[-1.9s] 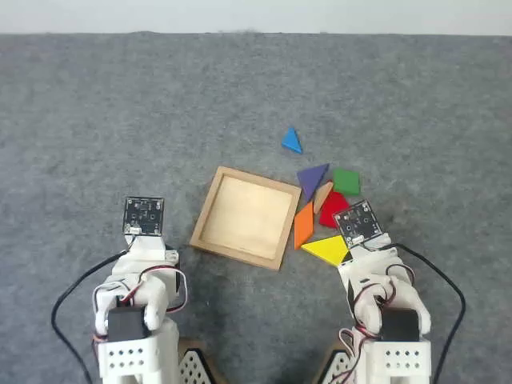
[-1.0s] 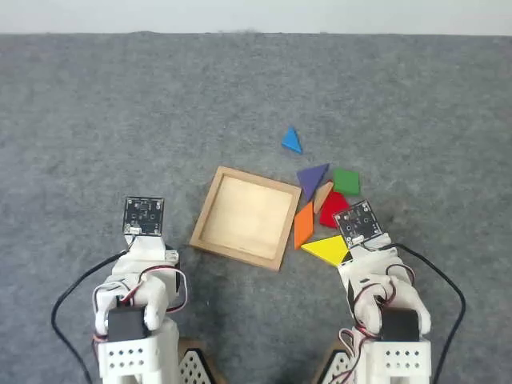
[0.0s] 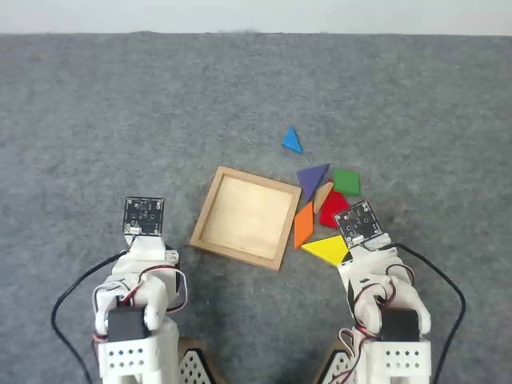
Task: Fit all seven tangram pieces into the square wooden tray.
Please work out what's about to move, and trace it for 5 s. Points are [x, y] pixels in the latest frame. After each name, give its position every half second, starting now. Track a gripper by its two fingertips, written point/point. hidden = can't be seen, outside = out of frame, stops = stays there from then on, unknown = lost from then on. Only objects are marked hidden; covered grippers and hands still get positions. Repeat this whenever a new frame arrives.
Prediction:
right gripper: [354, 249]/[362, 246] [344, 251]/[352, 248] [349, 249]/[357, 246] [362, 239]/[371, 236] [327, 225]/[339, 221] [318, 215]/[336, 207] [314, 213]/[339, 205] [314, 214]/[339, 206] [315, 215]/[340, 207] [319, 213]/[345, 207] [324, 212]/[351, 207]

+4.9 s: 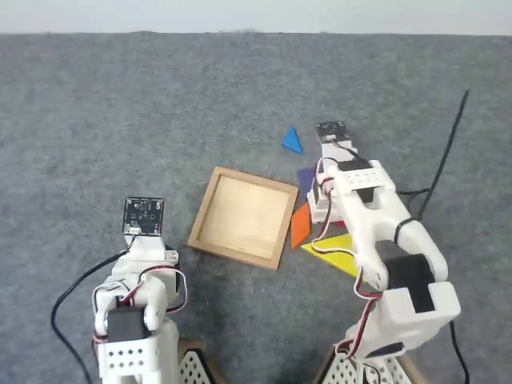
large red triangle: [340, 212] [341, 213] [342, 214] [343, 214] [347, 212] [341, 201] [266, 193] [254, 190] [269, 185] [261, 186] [247, 196]
right gripper: [323, 212]/[350, 207] [327, 211]/[354, 207] [329, 211]/[357, 207] [328, 212]/[355, 208] [333, 209]/[358, 206] [325, 203]/[349, 198] [255, 205]/[276, 191] [242, 202]/[260, 186] [276, 192]/[294, 179] [272, 192]/[291, 180] [256, 200]/[274, 186]

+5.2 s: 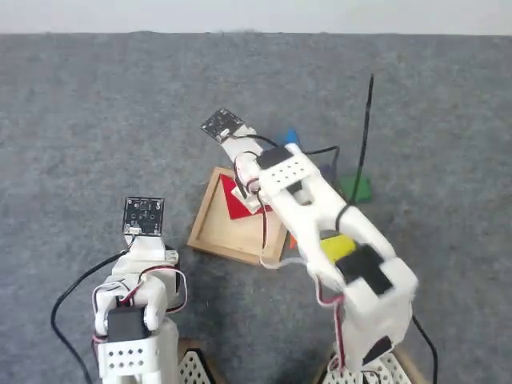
large red triangle: [244, 201] [254, 195] stops
large yellow triangle: [337, 253] [337, 253] [337, 253] [337, 253] [337, 254] [338, 254] [338, 254] [338, 254] [337, 255] [335, 253] [327, 240]
orange parallelogram: [301, 225] hidden [301, 225] hidden hidden [311, 214] stops
right gripper: [253, 202]/[270, 188] [246, 213]/[262, 199] [258, 211]/[274, 198] [276, 220]/[291, 209] [297, 225]/[313, 215] [312, 227]/[328, 217] [320, 248]/[334, 232] [325, 263]/[339, 241] [327, 264]/[340, 241] [326, 262]/[337, 239] [320, 249]/[332, 227]

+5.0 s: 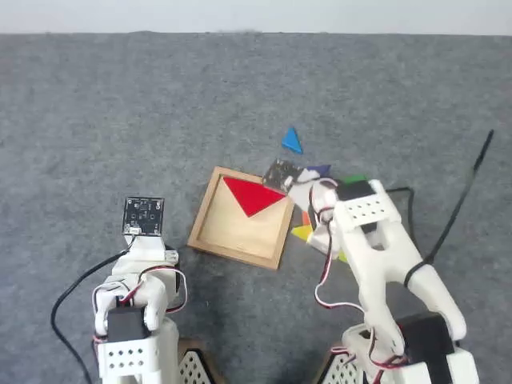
large yellow triangle: [327, 240] [325, 244] [325, 242] [325, 241] [327, 242] [319, 234] [275, 213] [238, 205] [230, 207] stops
orange parallelogram: [311, 214] [311, 214] [310, 210] [310, 208] [311, 202] hidden hidden [312, 201] [315, 201] [320, 202] [322, 202]
right gripper: [320, 249]/[332, 227] [319, 249]/[330, 227] [317, 248]/[329, 226] [318, 250]/[329, 228] [319, 250]/[330, 231] [310, 234]/[326, 221] [261, 209]/[280, 201] [228, 205]/[249, 204] [222, 208]/[242, 207] [228, 206]/[249, 205] [238, 208]/[258, 205]

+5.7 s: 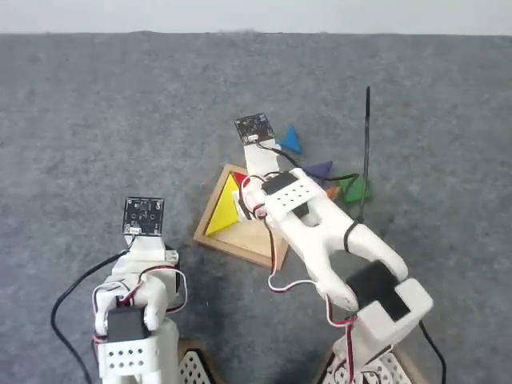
square wooden tray: [251, 217] [256, 218] [260, 220] [277, 226] stops
large yellow triangle: [230, 208] [233, 212] [236, 215] [252, 230] stops
orange parallelogram: [324, 202] [324, 202] [325, 201] hidden [330, 206] [332, 202] [340, 202] [348, 204] stops
right gripper: [251, 210]/[272, 205] [269, 221]/[289, 215] [287, 232]/[306, 224] [315, 218]/[335, 210] [322, 202]/[344, 194] [320, 200]/[343, 192] [328, 199]/[351, 194] [338, 199]/[361, 196] [331, 202]/[355, 196] [322, 204]/[346, 196] [327, 209]/[351, 199]

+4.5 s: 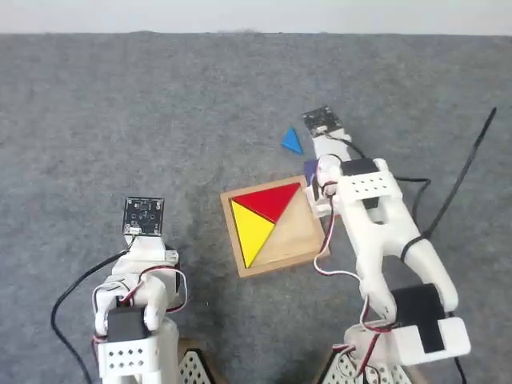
orange parallelogram: [346, 204] [346, 205] [344, 205] [338, 206] [331, 205] [316, 206] [299, 216] [297, 219] [297, 219] [300, 217] [303, 213]
right gripper: [322, 204]/[346, 196] [327, 209]/[351, 199] [330, 210]/[352, 201] [327, 213]/[346, 200] [322, 209]/[340, 198] [308, 208]/[325, 199] [290, 217]/[307, 208] [287, 220]/[305, 209] [287, 219]/[306, 206] [292, 215]/[311, 203] [298, 211]/[317, 199]

